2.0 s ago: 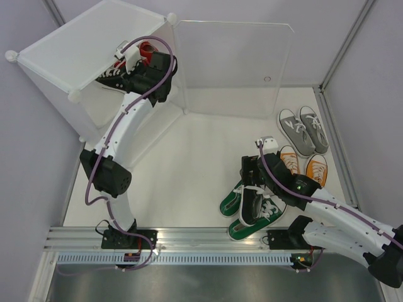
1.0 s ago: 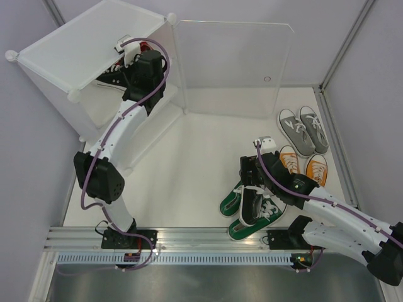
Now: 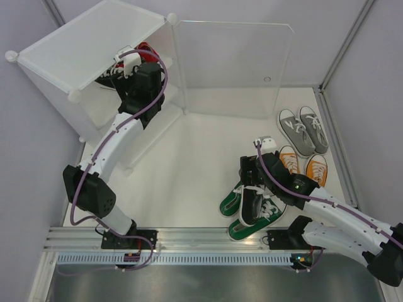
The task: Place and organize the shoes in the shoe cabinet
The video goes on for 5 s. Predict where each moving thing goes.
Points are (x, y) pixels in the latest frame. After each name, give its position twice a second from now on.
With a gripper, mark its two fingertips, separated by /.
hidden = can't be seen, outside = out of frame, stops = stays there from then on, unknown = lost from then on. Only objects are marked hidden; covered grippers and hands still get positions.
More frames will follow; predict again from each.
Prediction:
black sneaker: (253, 196) (253, 196) (253, 196) (253, 196) (253, 196) (253, 196) (253, 196) (253, 196) (252, 196) (250, 196) (225, 171)
robot's left gripper: (118, 86)/(135, 75) (124, 95)/(139, 84) (123, 94)/(136, 84) (119, 91)/(131, 82) (116, 86)/(127, 78) (114, 93)/(134, 80) (150, 110)/(172, 102) (165, 138)/(188, 136) (167, 144)/(189, 144) (165, 148)/(187, 148) (162, 148)/(184, 148)
robot's right gripper: (240, 172)/(261, 168) (240, 172)/(260, 168) (240, 171)/(260, 167) (240, 171)/(260, 167) (240, 171)/(260, 167) (240, 172)/(261, 167) (252, 168)/(275, 169) (257, 179)/(277, 182) (249, 188)/(265, 191) (255, 188)/(255, 188) (227, 162)/(227, 162)

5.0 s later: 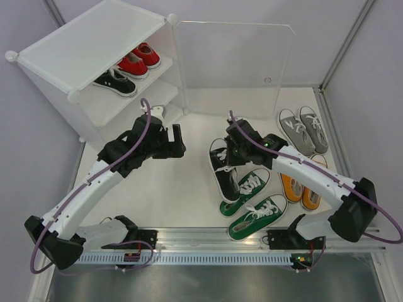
black sneaker: (111, 82) (111, 82) (111, 82) (111, 82) (111, 82) (111, 82) (110, 82) (103, 82) (94, 86) stops
black sneaker: (224, 171) (201, 167) (196, 169) (195, 169) (197, 166) (201, 157) (188, 129) (141, 103) (128, 111) (146, 115) (162, 130)
robot's left gripper: (162, 148)/(184, 148) (159, 157)/(181, 157) (189, 169)/(208, 174) (209, 179)/(220, 185) (209, 187)/(217, 192) (213, 185)/(213, 185) (218, 140)/(218, 140) (170, 112)/(170, 112) (161, 119)/(161, 119) (175, 126)/(175, 126) (194, 154)/(194, 154)
robot's right gripper: (227, 162)/(227, 162) (194, 160)/(198, 159) (211, 141)/(233, 137) (260, 155)/(283, 158) (259, 162)/(281, 165) (257, 164)/(279, 167) (258, 162)/(280, 165) (256, 164)/(278, 166) (255, 165)/(277, 167) stops

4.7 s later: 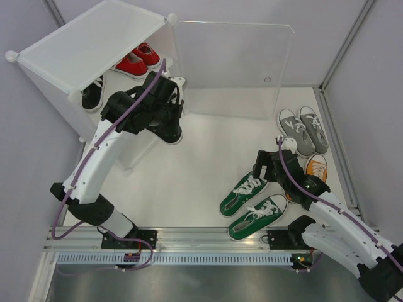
black sneaker: (93, 87) (93, 87) (93, 87) (93, 87) (93, 87) (93, 87) (93, 87) (93, 87) (97, 82) (102, 79) (104, 78)
black sneaker: (152, 117) (167, 137) (181, 158) (190, 171) stops
robot's left gripper: (179, 131)/(179, 131) (202, 176)/(202, 176) (198, 174)/(217, 183) (164, 115)/(188, 115) (109, 106)/(132, 99) (94, 100)/(117, 89) (90, 109)/(111, 96) (89, 104)/(110, 90) (100, 95)/(122, 85) (122, 87)/(144, 81) (115, 100)/(137, 91)
robot's right gripper: (254, 167)/(275, 169) (254, 168)/(275, 170) (254, 169)/(275, 171) (253, 170)/(274, 171) (251, 170)/(272, 171) (250, 171)/(270, 172) (248, 171)/(269, 172) stops

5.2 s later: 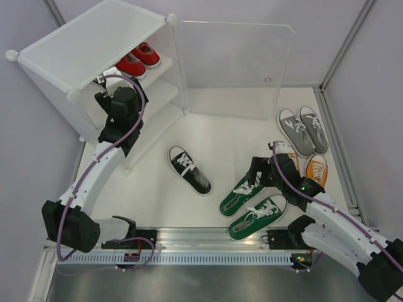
robot's left gripper: (113, 99)/(135, 89) (119, 92)/(140, 82) (137, 94)/(160, 88) (190, 144)/(213, 148) (196, 177)/(215, 184) (200, 186)/(214, 192) (203, 192)/(213, 198) (209, 182)/(222, 190) (208, 184)/(218, 191) (207, 182)/(219, 191) (208, 178)/(220, 186)

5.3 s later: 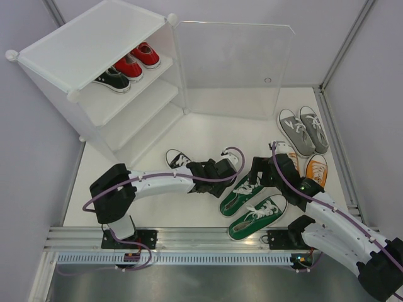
black sneaker: (189, 171) (188, 171) (188, 171) (187, 172) (186, 174) (185, 176) (183, 167) (161, 122) (126, 103) (114, 103) (111, 103)
robot's left gripper: (207, 180)/(218, 189) (209, 174)/(221, 184) (211, 175)/(221, 184) (212, 180)/(217, 185) (210, 184)/(210, 184) (207, 185)/(212, 188) (208, 184)/(208, 184) (199, 125)/(199, 125) (160, 107)/(160, 107) (143, 103)/(145, 103) (130, 94)/(136, 95)

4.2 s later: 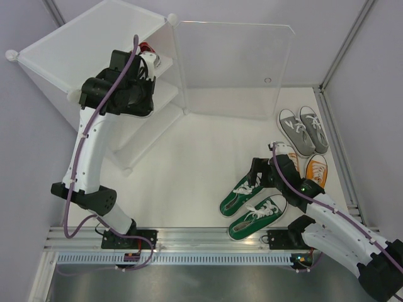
black sneaker: (116, 103) (113, 103) (110, 104) (107, 104) (106, 103) (107, 106) stops
robot's left gripper: (152, 105)/(152, 105) (139, 100)/(141, 100) (122, 94)/(136, 95) (119, 103)/(131, 100) (126, 96)/(126, 96) (112, 105)/(129, 101) (108, 106)/(133, 97) (126, 116)/(150, 112) (129, 166)/(150, 165) (122, 171)/(143, 165) (123, 170)/(143, 164)
robot's right gripper: (247, 175)/(267, 175) (247, 176)/(267, 176) (247, 176)/(267, 176) (246, 176)/(265, 176) (245, 176)/(264, 175) (245, 177)/(264, 176) (240, 179)/(258, 177) (216, 136)/(232, 127) (162, 115)/(177, 101) (131, 123)/(144, 107) (125, 124)/(136, 106)

